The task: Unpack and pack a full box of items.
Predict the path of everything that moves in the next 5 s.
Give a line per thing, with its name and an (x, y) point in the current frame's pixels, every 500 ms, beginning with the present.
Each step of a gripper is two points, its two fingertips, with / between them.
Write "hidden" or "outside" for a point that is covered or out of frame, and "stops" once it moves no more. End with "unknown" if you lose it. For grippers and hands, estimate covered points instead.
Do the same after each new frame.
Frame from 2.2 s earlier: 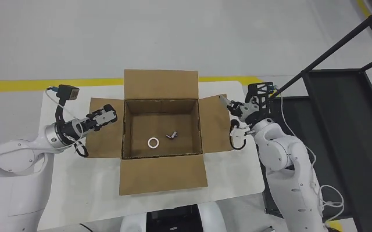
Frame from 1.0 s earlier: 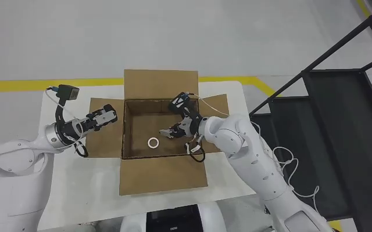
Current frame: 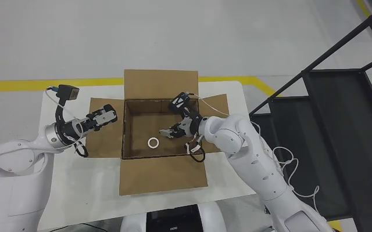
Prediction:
robot's right gripper: (159, 135)/(182, 112) (162, 134)/(187, 115) (161, 137)/(186, 123) (159, 140)/(184, 127) (158, 139)/(183, 128) (166, 135)/(176, 131) (171, 129)/(171, 128) (159, 139)/(176, 129) (155, 143)/(179, 129) (166, 136)/(167, 135) (165, 126)/(166, 125)

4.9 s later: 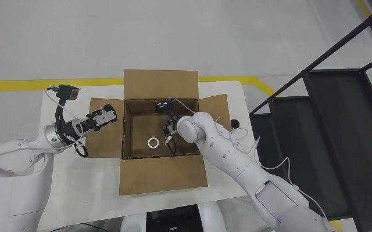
metal elbow fitting: hidden (163, 125) (183, 123) (218, 127) (237, 140) (247, 152) (241, 147) (241, 143) stops
robot's right gripper: (166, 128)/(166, 127) (161, 120)/(162, 119) (181, 112)/(181, 112) (217, 118)/(218, 118) (252, 130)/(253, 129) (245, 147)/(246, 147) (242, 141)/(243, 141) (241, 137)/(242, 137) (233, 137)/(252, 139) (243, 134)/(273, 138) (233, 133)/(260, 121)

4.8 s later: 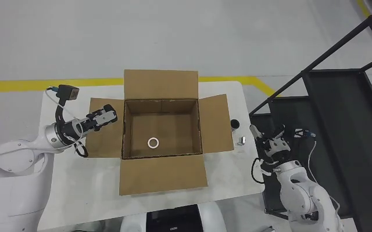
robot's right gripper: (248, 127)/(278, 127) (189, 156)/(214, 125) (153, 149)/(181, 123) (153, 141)/(182, 120) (153, 141)/(182, 120) (153, 141)/(182, 120) (153, 144)/(181, 123) (149, 146)/(175, 127) (147, 145)/(171, 129) (151, 145)/(170, 132) (152, 144)/(163, 136)

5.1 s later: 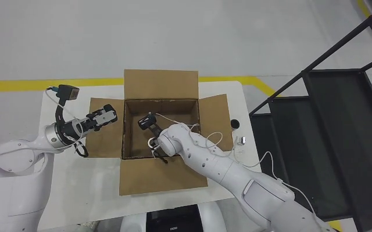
white ring: (153, 143) (153, 143) (152, 132) (161, 129) (173, 129) (177, 130) (188, 134) (223, 146) (245, 162) (235, 168) (232, 168)
robot's right gripper: (152, 144)/(162, 137) (155, 141)/(156, 141) (155, 130)/(156, 130) (158, 126)/(158, 125) (179, 128)/(179, 127) (179, 127)/(179, 127) (179, 128)/(180, 128) (234, 140)/(235, 140) (245, 163)/(246, 163) (237, 171)/(237, 171) (236, 170)/(237, 170)

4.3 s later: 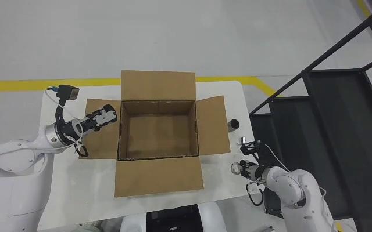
white ring: (236, 168) (233, 168) (231, 168) (228, 168) (228, 168) (228, 168) (228, 168) (228, 168) (229, 167) (236, 155) (236, 140)
robot's right gripper: (238, 167)/(238, 167) (235, 171)/(236, 171) (233, 170)/(243, 168) (235, 163)/(264, 157) (241, 163)/(265, 158) (226, 170)/(242, 167) (227, 171)/(238, 170) (226, 169)/(235, 168) (229, 169)/(230, 169) (242, 154)/(242, 154) (238, 129)/(239, 128)

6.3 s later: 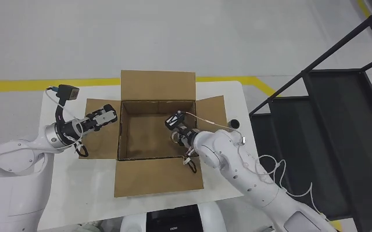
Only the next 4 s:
robot's right gripper: (179, 134)/(179, 134) (173, 136)/(173, 136) (160, 140)/(181, 122) (186, 123)/(216, 105) (245, 122)/(278, 122) (239, 144)/(269, 144) (230, 144)/(257, 146) (228, 140)/(249, 142) (239, 139)/(240, 140)

